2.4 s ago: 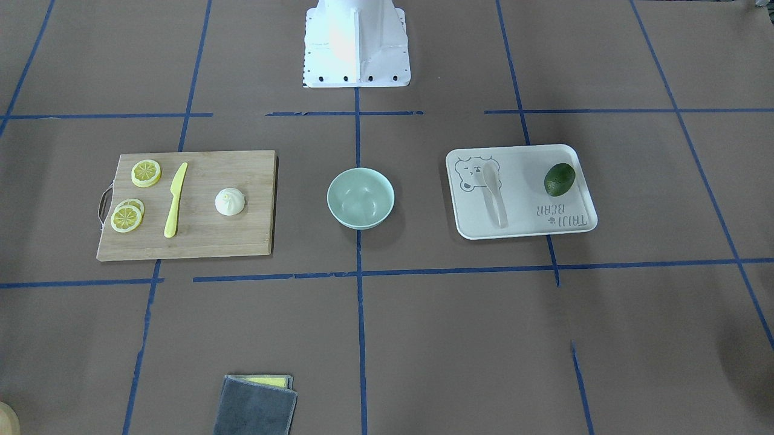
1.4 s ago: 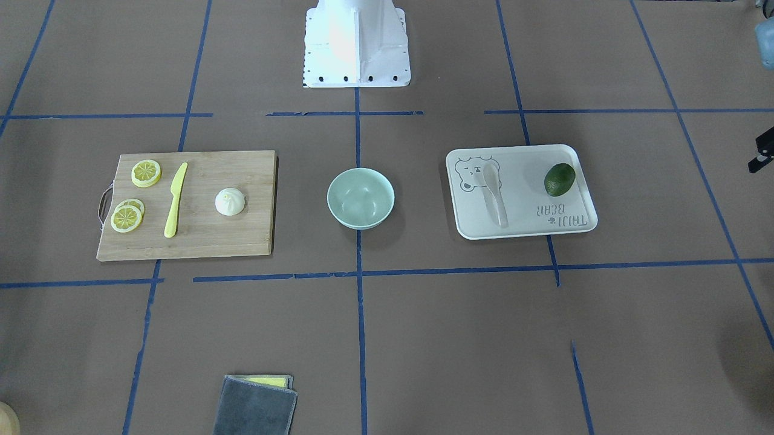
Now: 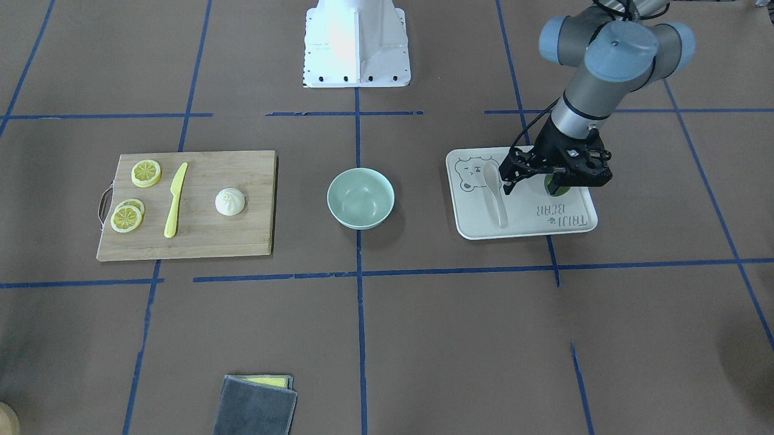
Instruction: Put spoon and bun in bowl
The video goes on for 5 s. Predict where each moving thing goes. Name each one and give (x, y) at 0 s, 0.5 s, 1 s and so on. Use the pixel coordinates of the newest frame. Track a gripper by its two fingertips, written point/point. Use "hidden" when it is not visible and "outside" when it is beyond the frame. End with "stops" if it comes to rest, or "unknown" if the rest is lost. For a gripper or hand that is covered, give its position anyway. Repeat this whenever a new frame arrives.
white spoon: (495, 193) (495, 193) (495, 193) (495, 193) (495, 193) (498, 192) (504, 190) (497, 190) (479, 191) (464, 191) (451, 186)
robot's left gripper: (537, 195)/(498, 196) (519, 197)/(482, 200) (518, 200)/(484, 203) (516, 201)/(486, 204) (512, 202)/(488, 205) (503, 204)/(494, 205) (503, 199)/(496, 199) (511, 198)/(504, 199) (485, 199)/(478, 200) (465, 199)/(459, 201) (454, 196)/(447, 198)
robot's right gripper: outside outside outside outside outside outside (32, 189)/outside (125, 196)/(77, 198) (214, 198)/(169, 199) (247, 195)/(204, 196) (247, 201)/(206, 201)

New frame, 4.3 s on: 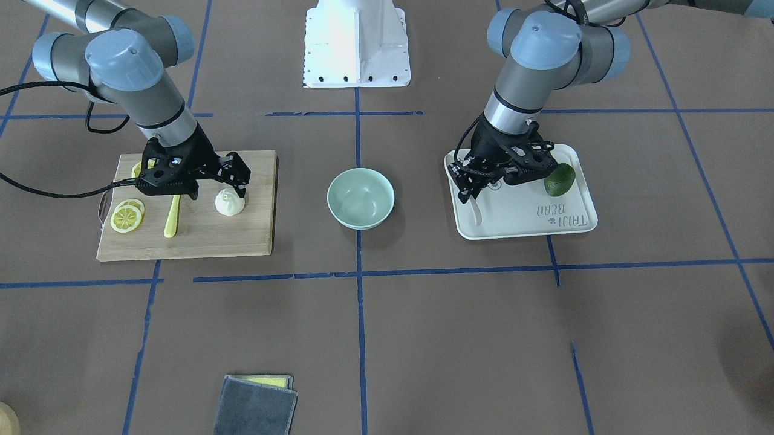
white spoon: (468, 192) (456, 188) (441, 185) (415, 183) (387, 182) (379, 191) (375, 204) stops
white bun: (230, 202) (230, 202) (229, 202) (228, 201) (226, 201) (227, 200) (227, 200) (249, 194) (286, 186) (337, 187) (352, 194)
robot's left gripper: (470, 200)/(463, 201) (458, 198)/(451, 199) (447, 196)/(440, 198) (428, 197)/(422, 199) (393, 192)/(387, 194) (385, 201)/(379, 203) (388, 202)/(374, 207) (415, 202)/(378, 211) (465, 194)/(423, 200) (503, 193)/(459, 198) (529, 194)/(484, 198)
robot's right gripper: (242, 196)/(198, 197) (248, 198)/(207, 199) (245, 202)/(207, 202) (233, 204)/(224, 204) (229, 201)/(222, 201) (225, 201)/(221, 201) (226, 201)/(221, 201) (248, 197)/(243, 197) (310, 180)/(305, 181) (349, 187)/(343, 188) (365, 186)/(337, 189)

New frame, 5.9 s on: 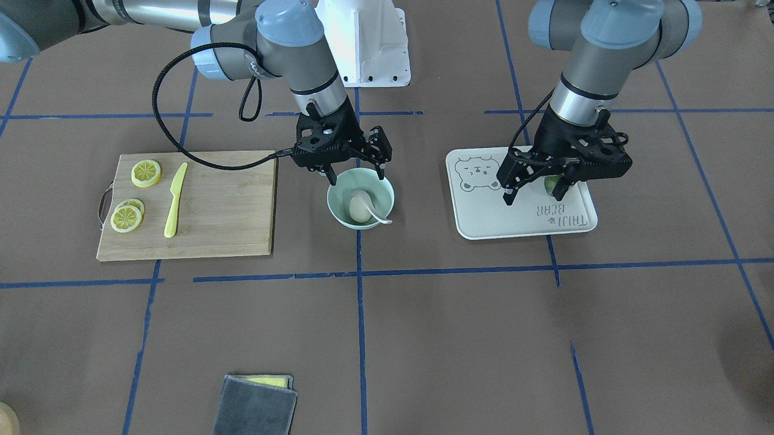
robot's left gripper: (561, 201)/(515, 204) (606, 200)/(556, 202) (706, 189)/(651, 186) outside/(754, 165) outside outside outside outside outside stops
robot's right gripper: (382, 179)/(337, 184) (358, 172)/(313, 177) (272, 184)/(222, 190) (162, 199)/(108, 208) (28, 190)/outside outside outside outside outside outside outside

